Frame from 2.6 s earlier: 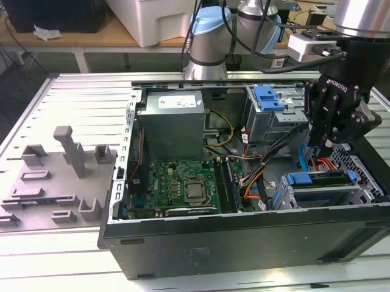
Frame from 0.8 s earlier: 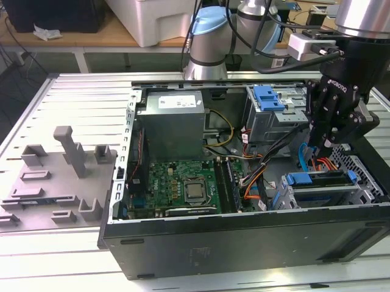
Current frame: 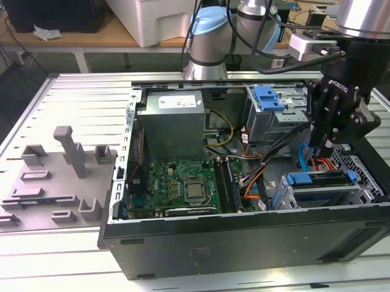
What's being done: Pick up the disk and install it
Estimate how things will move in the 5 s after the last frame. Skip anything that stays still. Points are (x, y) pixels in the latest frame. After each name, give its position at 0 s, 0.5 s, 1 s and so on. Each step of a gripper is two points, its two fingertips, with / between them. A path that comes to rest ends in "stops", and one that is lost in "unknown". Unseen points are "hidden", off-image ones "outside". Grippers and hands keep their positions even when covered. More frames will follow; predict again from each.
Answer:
gripper: (315, 144)/(324, 154) (316, 144)/(324, 154) (316, 144)/(324, 154) (317, 146)/(322, 152) (319, 148)/(321, 150) (319, 148)/(321, 150) (319, 148)/(321, 150) (319, 148)/(321, 151) (320, 150)/(322, 152) (322, 152)/(324, 154) (325, 153)/(327, 156)

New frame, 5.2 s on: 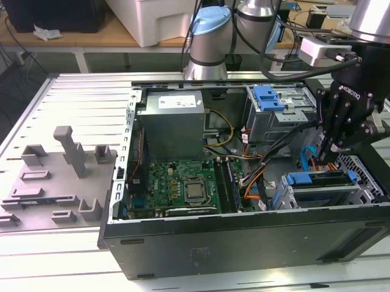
gripper: (326, 154)/(328, 157) (328, 157)/(331, 159) (328, 157)/(331, 159) (329, 157)/(331, 159) (330, 158)/(332, 160) (330, 159)/(332, 161) stops

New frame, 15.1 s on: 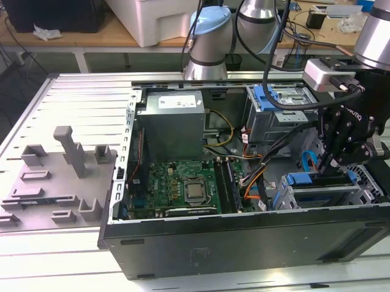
gripper: (326, 168)/(328, 171) (325, 168)/(327, 171) (325, 168)/(327, 171) (325, 168)/(327, 171) (325, 168)/(327, 171) (325, 168)/(327, 171) (323, 164)/(330, 174) (325, 160)/(333, 171) (329, 152)/(338, 163) (331, 148)/(341, 160) (332, 147)/(341, 159)

